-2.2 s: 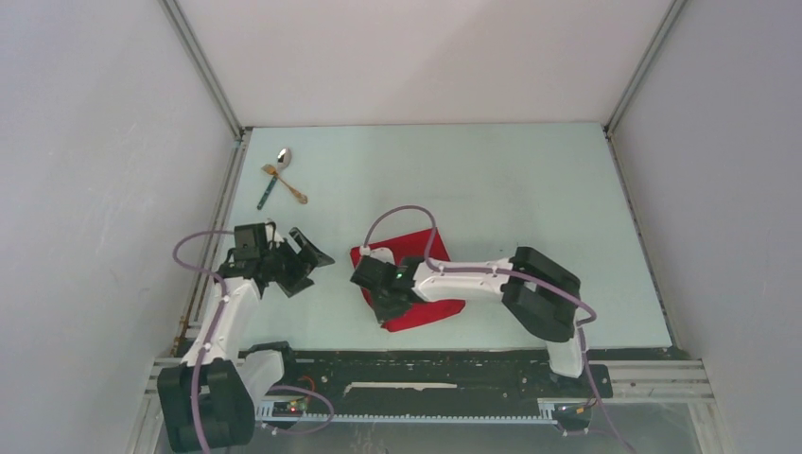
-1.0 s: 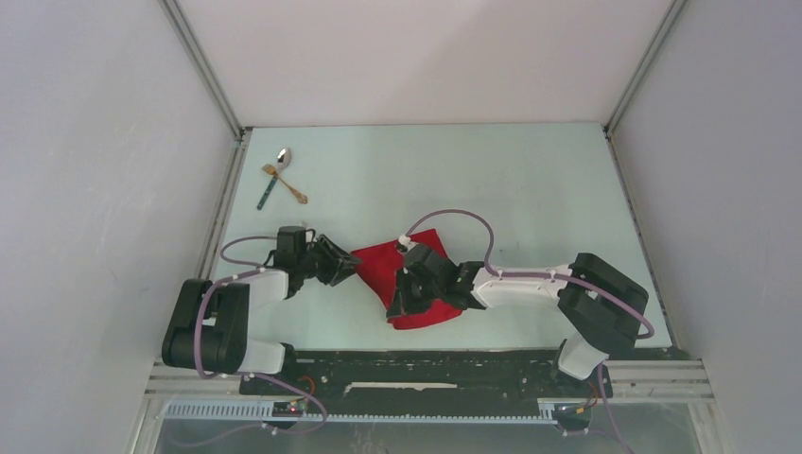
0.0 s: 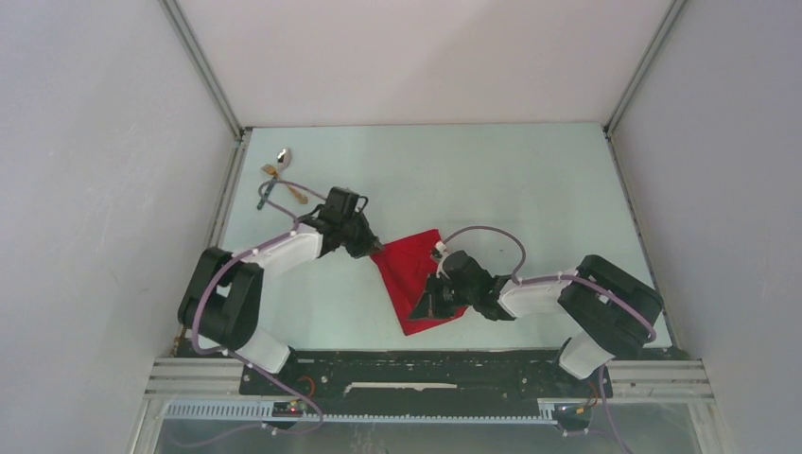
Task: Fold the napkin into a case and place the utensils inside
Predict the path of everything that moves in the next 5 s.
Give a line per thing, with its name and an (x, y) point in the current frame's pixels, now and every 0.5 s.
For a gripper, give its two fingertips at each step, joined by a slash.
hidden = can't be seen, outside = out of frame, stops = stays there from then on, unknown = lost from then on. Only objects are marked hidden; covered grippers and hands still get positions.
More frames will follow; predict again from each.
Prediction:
red napkin: (420, 280) (423, 280) (426, 280) (430, 280) (433, 279) (436, 278) stops
robot's left gripper: (382, 247)/(382, 247) (403, 242)/(403, 242) (412, 243)/(412, 243) (414, 245)/(414, 245) (417, 245)/(417, 245) (420, 243)/(420, 243) (421, 244)/(421, 244) (422, 244)/(422, 244) (419, 240)/(431, 236) (409, 234)/(414, 232) (410, 241)/(410, 241)
robot's right gripper: (410, 318)/(410, 318) (423, 316)/(423, 316) (426, 316)/(426, 316) (433, 316)/(433, 316) (433, 316)/(448, 316) (435, 278)/(453, 278) (423, 262)/(431, 263) (425, 263)/(428, 263) (428, 265)/(428, 265) stops

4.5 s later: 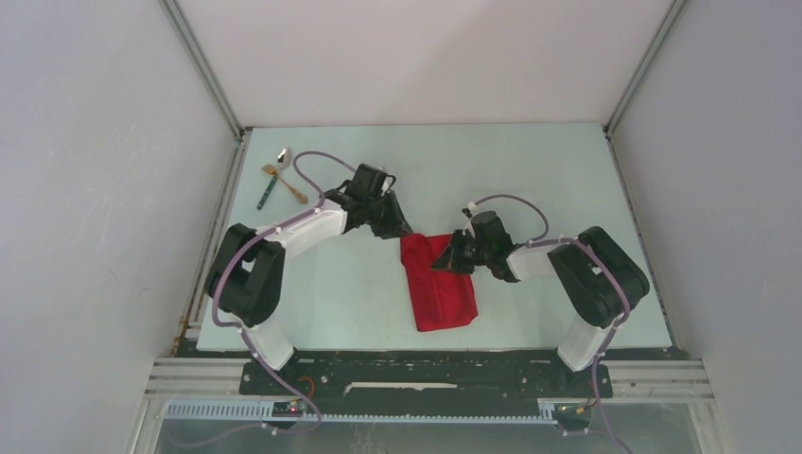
robot's left gripper: (408, 234)/(412, 232) (411, 242)/(411, 242) (421, 243)/(421, 243) (423, 245)/(423, 245) (424, 246)/(424, 246) (425, 247)/(425, 247) (422, 241)/(430, 238) (423, 247)/(423, 247) stops
robot's right gripper: (433, 266)/(433, 266) (434, 266)/(434, 266) (434, 266)/(434, 266) (434, 268)/(444, 270) (417, 255)/(420, 256) (425, 241)/(425, 241) (428, 240)/(428, 240) (428, 239)/(429, 240) (411, 250)/(411, 250) (410, 263)/(411, 263) (407, 280)/(408, 280)

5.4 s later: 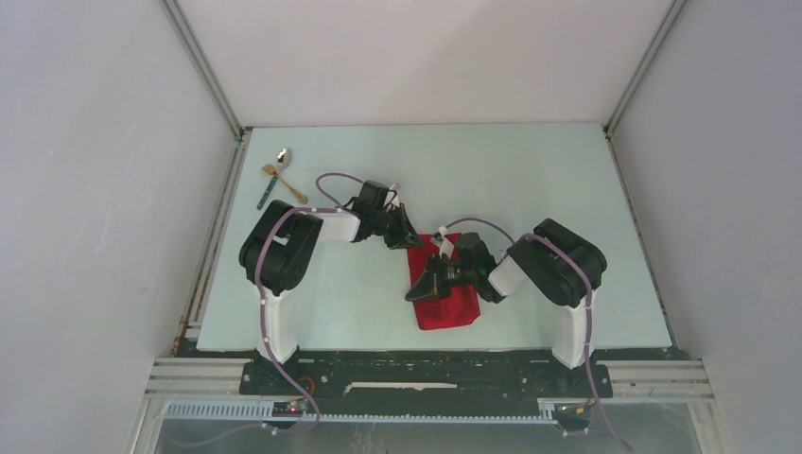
red napkin: (442, 281) (442, 281) (441, 283) (441, 283) (430, 286) (430, 286) (429, 286) (426, 285) (427, 285) (428, 285) (436, 283)
robot's left gripper: (424, 245)/(424, 245) (424, 245)/(424, 245) (416, 250)/(424, 246) (415, 250)/(432, 248) (427, 305)/(449, 314) (446, 322)/(465, 333) (446, 327)/(451, 331) (441, 319)/(441, 319) stops
robot's right gripper: (406, 297)/(407, 297) (409, 330)/(410, 331) (460, 262)/(474, 266) (470, 294)/(481, 301) (444, 306)/(454, 314) (496, 273)/(513, 290) (497, 279)/(516, 295) (472, 281)/(487, 295) (450, 280)/(461, 293) (450, 272)/(457, 283) (456, 259)/(461, 266)

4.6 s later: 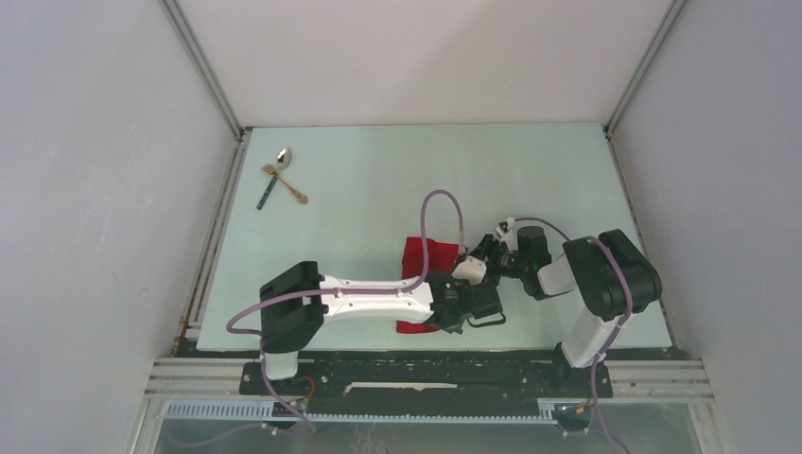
red napkin: (429, 285) (440, 282) (451, 280) (459, 279) (450, 284) (438, 286) (432, 288) (426, 291) (425, 294) stops
robot's left gripper: (445, 318)/(445, 318) (446, 320)/(446, 320) (463, 317)/(463, 317) (476, 318)/(476, 318) (458, 322)/(458, 322) (448, 323)/(448, 323) (433, 324)/(442, 327) (407, 304)/(426, 303) (396, 284)/(408, 281) (394, 264)/(398, 262) (396, 263)/(399, 261)
robot's right gripper: (452, 266)/(459, 276) (458, 260)/(461, 265) (475, 262)/(475, 262) (489, 249)/(489, 249) (468, 253)/(468, 253) (445, 252)/(445, 252) (430, 254)/(430, 254) (420, 259)/(420, 259) (413, 266)/(413, 266) (412, 263)/(412, 263) (401, 265)/(401, 265)

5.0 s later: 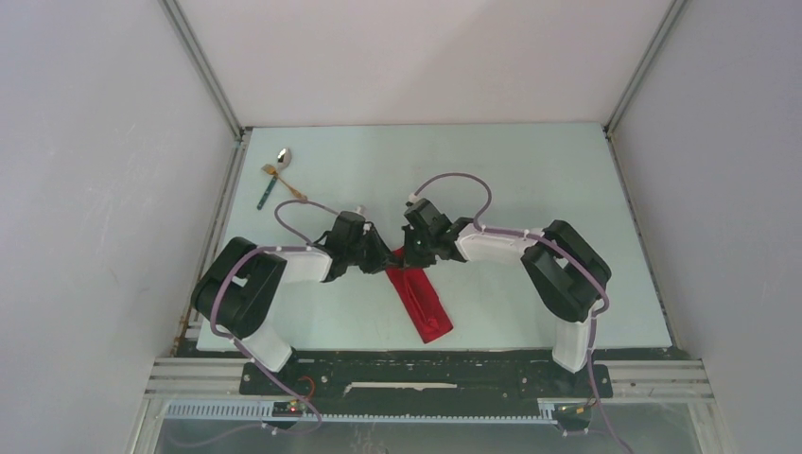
robot's left gripper: (396, 263)/(399, 261) (390, 264)/(394, 263) (383, 252)/(396, 247) (393, 260)/(404, 257) (400, 260)/(403, 260) (399, 260)/(401, 260) (392, 260)/(403, 258) (384, 261)/(403, 259) (388, 263)/(395, 263) (381, 267)/(394, 266) (386, 264)/(393, 263)
robot's right gripper: (401, 267)/(401, 267) (395, 276)/(395, 276) (393, 279)/(396, 278) (395, 279)/(395, 279) (395, 279)/(398, 279) (410, 281)/(417, 280) (414, 302)/(414, 302) (413, 301)/(413, 301) (413, 305)/(414, 305) stops

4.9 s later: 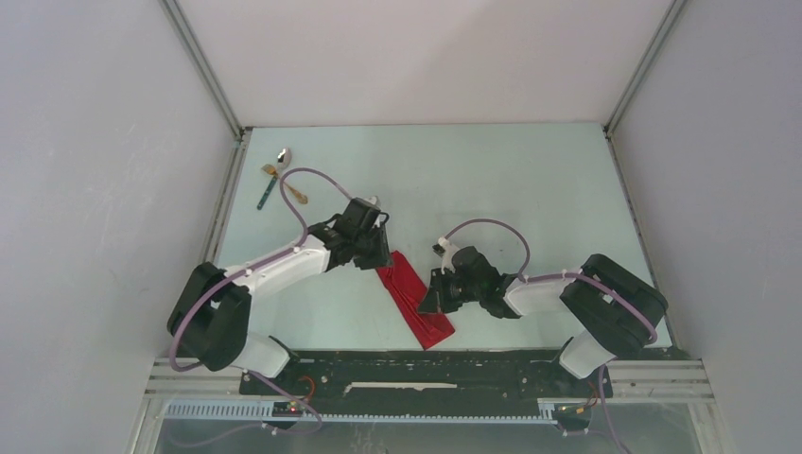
robot's left gripper: (385, 264)/(392, 263) (390, 262)/(390, 262) (385, 263)/(385, 263) (385, 264)/(385, 264) (386, 264)/(386, 264) (386, 264)/(386, 264) (387, 263)/(387, 263) (387, 263)/(387, 263) (386, 261)/(386, 261) (366, 264)/(378, 261) (381, 266)/(388, 266)
robot's right gripper: (418, 309)/(418, 309) (418, 311)/(418, 311) (419, 316)/(419, 316) (414, 313)/(420, 311) (396, 283)/(411, 274) (392, 280)/(403, 272) (386, 280)/(395, 273) (388, 277)/(394, 273) (388, 274)/(388, 274) (391, 274)/(391, 274) (395, 272)/(395, 272)

